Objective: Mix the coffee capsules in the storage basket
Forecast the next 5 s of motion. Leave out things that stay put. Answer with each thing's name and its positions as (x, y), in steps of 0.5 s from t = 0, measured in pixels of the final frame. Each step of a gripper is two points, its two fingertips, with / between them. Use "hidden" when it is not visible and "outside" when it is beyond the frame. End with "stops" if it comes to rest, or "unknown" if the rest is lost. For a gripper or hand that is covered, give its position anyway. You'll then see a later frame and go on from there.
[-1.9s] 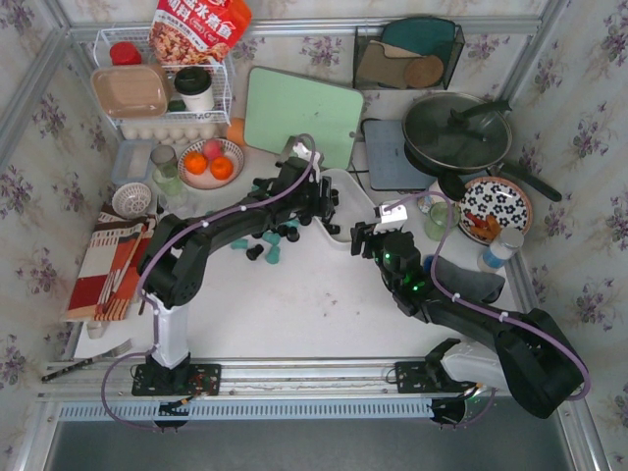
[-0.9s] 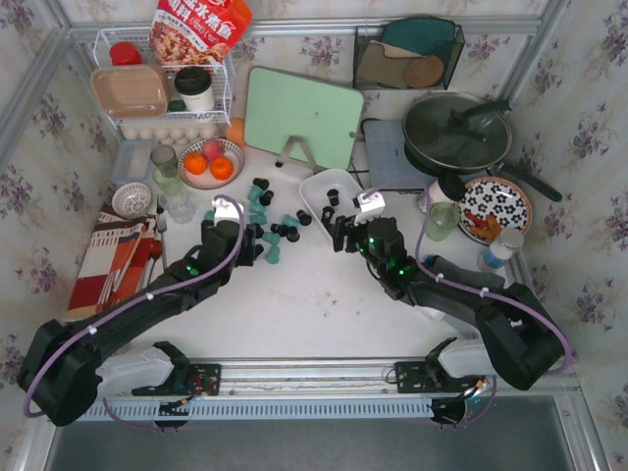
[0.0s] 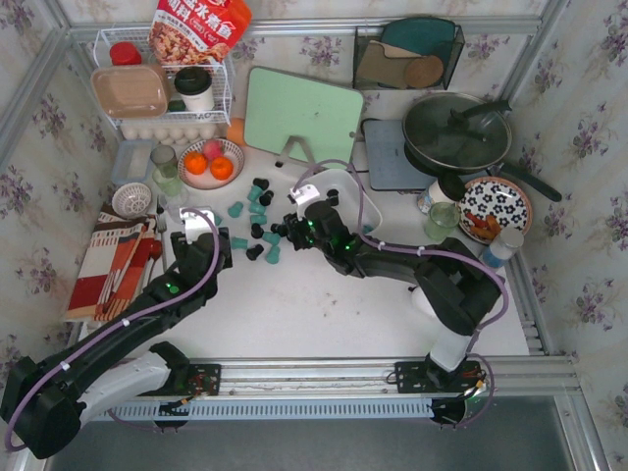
black coffee capsule: (292, 235) hidden hidden hidden hidden hidden (346, 223) stops
robot's left gripper: (192, 247)/(220, 244) (193, 247)/(220, 245) (193, 248)/(221, 245) (194, 248)/(221, 245) (196, 248)/(223, 246) (196, 250)/(231, 247) (217, 246)/(248, 246) (232, 244)/(255, 244) (227, 246)/(247, 246) (233, 234)/(248, 234) (290, 204)/(304, 207)
robot's right gripper: (289, 231)/(305, 222) (286, 237)/(301, 228) (287, 234)/(298, 227) (289, 225)/(296, 221) (341, 212)/(349, 209) (344, 225)/(365, 219) stops

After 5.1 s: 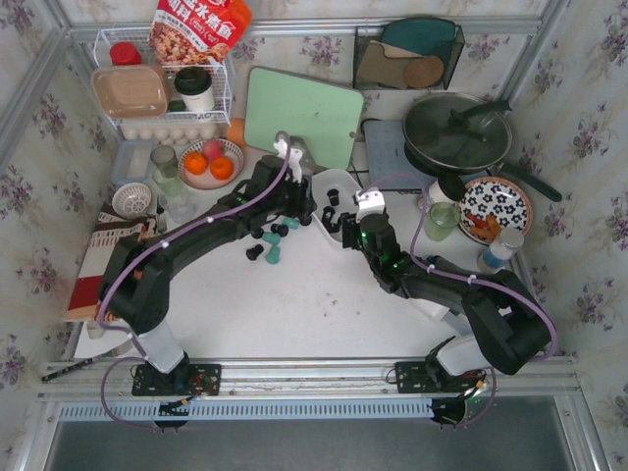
robot's left gripper: (301, 200)/(315, 204) (316, 190)/(340, 195) (277, 192)/(306, 197) (217, 242)/(251, 245) (178, 252)/(214, 243) (172, 256)/(208, 245) (172, 257)/(208, 246) (180, 258)/(215, 248) (207, 253)/(241, 253) (229, 255)/(258, 259) (244, 251)/(267, 256)
robot's right gripper: (345, 225)/(366, 220) (345, 224)/(366, 220) (335, 227)/(355, 222) (304, 230)/(324, 223) (276, 246)/(294, 243) (266, 254)/(283, 250) (277, 251)/(289, 248) (338, 207)/(351, 207) (348, 208)/(368, 208) (353, 224)/(374, 223) (347, 222)/(368, 221)

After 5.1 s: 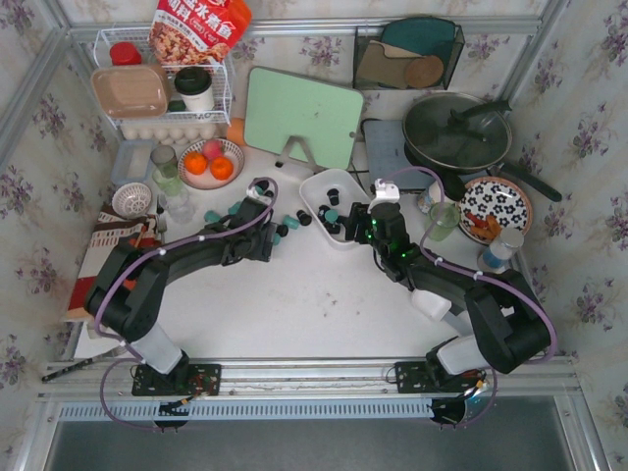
black coffee capsule: hidden hidden hidden (331, 216) (338, 226) (343, 235) stops
teal coffee capsule: (271, 237) (271, 237) (271, 237) (271, 237) (271, 237) (271, 237) hidden hidden hidden hidden (332, 200)
robot's left gripper: (245, 248)/(265, 253) (249, 249)/(261, 252) (281, 216)/(292, 218) (320, 196)/(332, 198) (300, 195)/(330, 202) (256, 210)/(288, 217) (258, 231)/(284, 236) (261, 234)/(280, 238) (269, 230)/(282, 233) (309, 195)/(321, 198) (301, 186)/(330, 192)
robot's right gripper: (346, 221)/(366, 220) (346, 220)/(366, 219) (353, 220)/(374, 220) (360, 216)/(381, 218) (359, 216)/(379, 218) (356, 217)/(376, 219) stops

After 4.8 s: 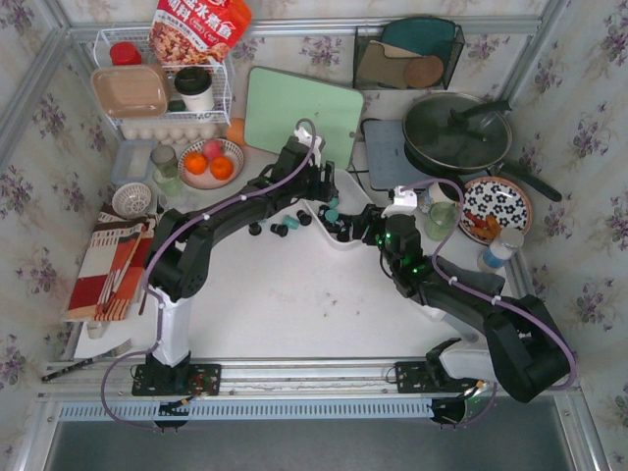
robot's left gripper: (314, 184)/(335, 189) (269, 194)/(301, 200) (204, 243)/(239, 238) (191, 268)/(225, 259) (198, 269)/(232, 260) stops
robot's right gripper: (354, 216)/(374, 217) (346, 219)/(365, 219) (319, 229)/(337, 223) (298, 230)/(316, 222) (270, 224)/(285, 217) (272, 233)/(283, 227) (273, 229)/(283, 223) (306, 208)/(319, 204) (346, 211)/(360, 211) (354, 217)/(366, 219) (349, 217)/(366, 219)

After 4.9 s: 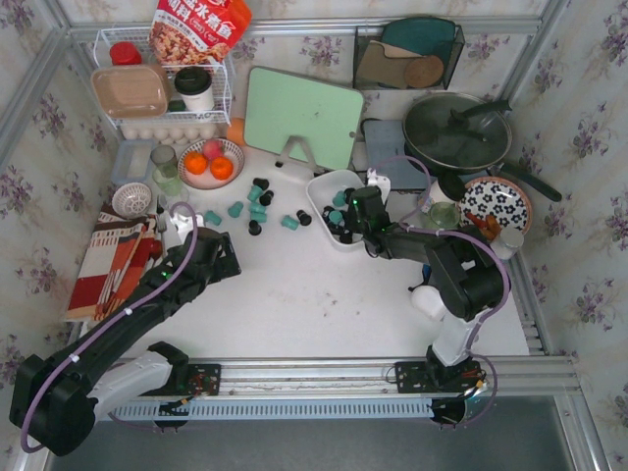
black coffee capsule: (254, 228) (254, 228) (254, 228) (254, 228) (254, 228) hidden (254, 228) (254, 228) (257, 226) (272, 216) (287, 206)
robot's left gripper: (201, 271)/(234, 262) (201, 271)/(235, 262) (201, 272)/(235, 263) (203, 273)/(237, 265) (213, 264)/(245, 261) (222, 240)/(253, 239) (247, 225)/(266, 225) (246, 225)/(263, 226) (247, 217)/(259, 218) (250, 225)/(255, 225) (287, 197)/(294, 198)
robot's right gripper: (350, 217)/(366, 219) (343, 212)/(366, 215) (348, 183)/(382, 185) (385, 180)/(423, 183) (381, 216)/(415, 218) (378, 225)/(411, 229) (377, 222)/(410, 228) (372, 222)/(404, 227) stops

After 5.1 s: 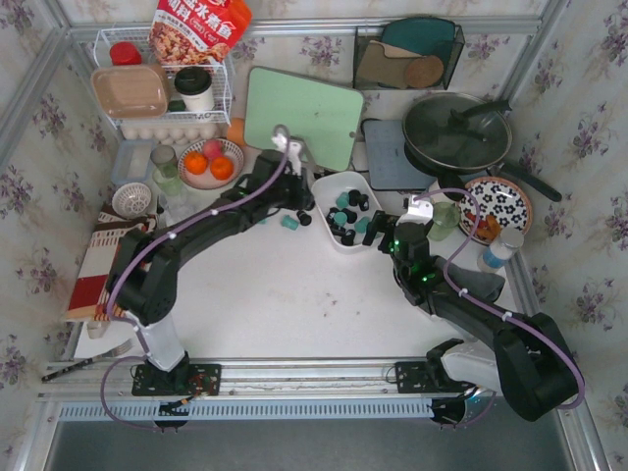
black coffee capsule: (308, 204) (322, 201) (323, 200) (323, 200) hidden hidden (323, 200) (323, 200) hidden (323, 200) hidden
robot's left gripper: (306, 195)/(312, 197) (334, 178)/(345, 185) (304, 162)/(334, 175) (206, 201)/(246, 204) (163, 263)/(203, 264) (171, 266)/(209, 268) stops
robot's right gripper: (370, 223)/(402, 228) (370, 224)/(402, 229) (369, 225)/(401, 230) (357, 228)/(385, 226) (313, 221)/(338, 208) (284, 224)/(300, 212) (284, 225)/(295, 215) (288, 226)/(293, 221) (313, 201)/(321, 197) (353, 209)/(363, 208) (337, 210)/(362, 207)

